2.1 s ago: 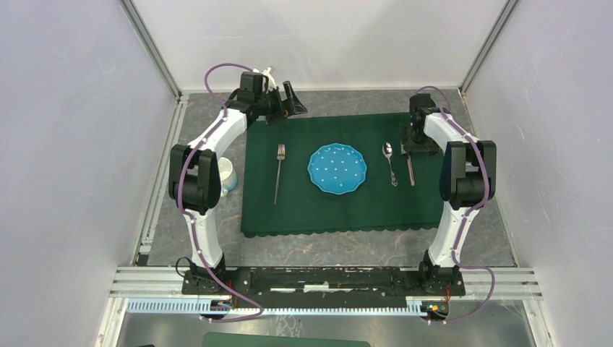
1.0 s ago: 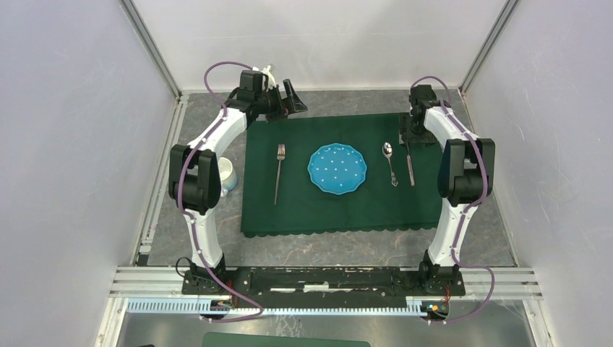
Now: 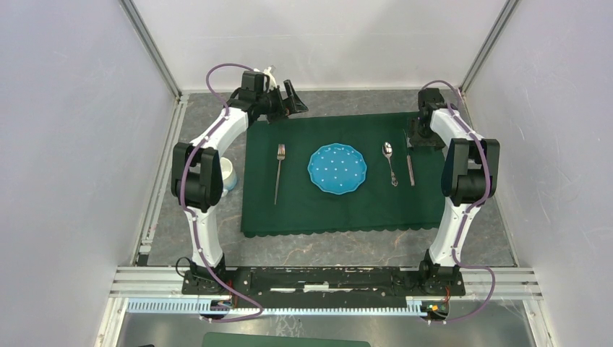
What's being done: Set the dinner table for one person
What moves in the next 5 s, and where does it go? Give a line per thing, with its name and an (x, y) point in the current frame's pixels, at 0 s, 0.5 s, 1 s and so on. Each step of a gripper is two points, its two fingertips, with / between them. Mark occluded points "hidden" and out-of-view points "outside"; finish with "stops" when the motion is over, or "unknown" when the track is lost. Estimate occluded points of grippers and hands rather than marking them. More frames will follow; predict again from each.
robot's left gripper: (289, 117)/(306, 109) (289, 117)/(306, 109) (289, 117)/(306, 109) (289, 117)/(306, 109) (289, 117)/(306, 109) (289, 117)/(306, 109) (289, 117)/(306, 109) (289, 117)/(306, 109) (284, 117)/(302, 109) (254, 115)/(276, 104) (232, 149)/(255, 138)
robot's right gripper: (415, 150)/(435, 150) (411, 146)/(431, 146) (403, 146)/(422, 145) (405, 146)/(424, 145) (411, 152)/(431, 151) (419, 151)/(439, 151) (415, 140)/(434, 141) (370, 131)/(387, 130) (338, 138)/(353, 135) (340, 139)/(356, 136) (350, 139)/(367, 135)

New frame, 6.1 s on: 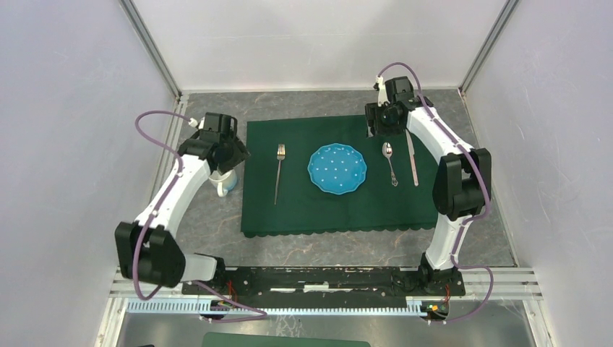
robot's left gripper: (232, 166)/(246, 156) (260, 151)/(271, 146) (273, 159)/(285, 155) (271, 169)/(279, 167) (275, 166)/(282, 164) (276, 168)/(281, 167) (279, 167)/(280, 167) (279, 167)/(280, 167) (283, 165)/(283, 165) (284, 165)/(284, 165) (271, 164)/(295, 162)
robot's right gripper: (367, 136)/(384, 134) (369, 134)/(387, 133) (374, 132)/(391, 130) (376, 131)/(393, 130) stops

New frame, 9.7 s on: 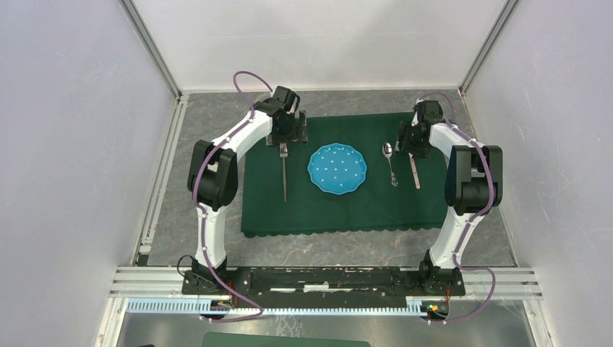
robot's left gripper: (281, 146)/(304, 143) (281, 146)/(304, 143) (282, 146)/(305, 144) (282, 146)/(306, 143) (283, 142)/(307, 139) (282, 140)/(305, 137) (261, 127)/(284, 120) (235, 143)/(260, 133) (225, 163)/(243, 154) (222, 162)/(240, 154) (223, 160)/(238, 153)
robot's right gripper: (396, 152)/(412, 156) (397, 154)/(413, 157) (398, 154)/(414, 158) (398, 136)/(414, 140) (379, 128)/(393, 131) (329, 130)/(341, 130) (316, 140)/(327, 137) (320, 141)/(332, 138) (327, 138)/(339, 136) (331, 135)/(343, 132) (336, 133)/(348, 131)

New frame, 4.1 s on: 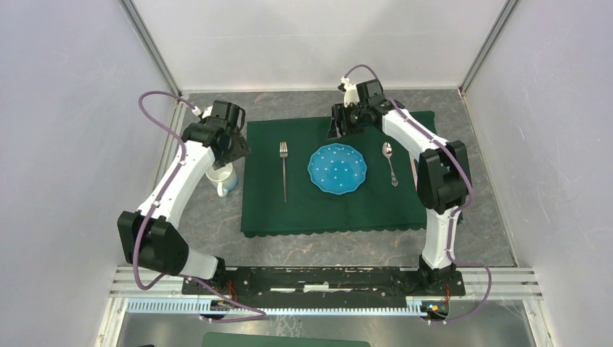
white and blue mug: (223, 176) (223, 176) (223, 176) (223, 176) (223, 176) (223, 177) (221, 179) (222, 169) (242, 145) (289, 137) (300, 135)
silver fork: (284, 169) (284, 169) (284, 169) (284, 169) (284, 169) (284, 169) (284, 169) (284, 169) (284, 169) (280, 160) (279, 156)
robot's left gripper: (224, 163)/(242, 154) (224, 162)/(240, 154) (223, 160)/(237, 153) (227, 162)/(236, 158) (228, 164)/(235, 160) (228, 169)/(232, 167) (229, 167)/(229, 167) (229, 161)/(229, 161) (242, 130)/(242, 130) (303, 125)/(303, 125) (309, 125)/(309, 125)
robot's right gripper: (328, 137)/(340, 134) (331, 135)/(344, 132) (336, 133)/(348, 131) (337, 132)/(349, 131) (338, 132)/(351, 130) (339, 134)/(352, 132) (339, 134)/(352, 133) (340, 135)/(352, 133) (349, 131)/(361, 130) (366, 122)/(378, 123) (369, 125)/(382, 126)

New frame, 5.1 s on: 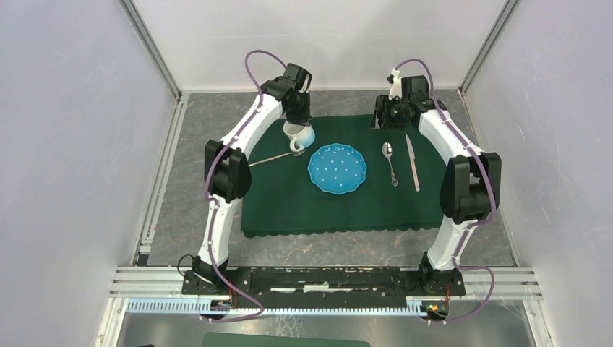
white and blue mug: (299, 135) (323, 125) (336, 128) (343, 130) (327, 127) (320, 127) (322, 127) (324, 127) stops
robot's left gripper: (309, 124)/(309, 124) (331, 114)/(331, 114) (350, 125)/(350, 125) (349, 121)/(349, 121) (330, 118)/(330, 118) (327, 118)/(328, 118) (316, 116)/(337, 118) (309, 114)/(332, 117) (264, 105)/(288, 103) (269, 146)/(289, 147) (271, 147)/(289, 151)
robot's right gripper: (370, 126)/(383, 127) (371, 127)/(383, 127) (372, 129)/(385, 129) (373, 130)/(386, 131) (373, 134)/(386, 134) (374, 133)/(386, 134) (373, 133)/(386, 134) (373, 132)/(386, 133) (373, 133)/(385, 134) (372, 130)/(384, 131) (363, 117)/(373, 118)

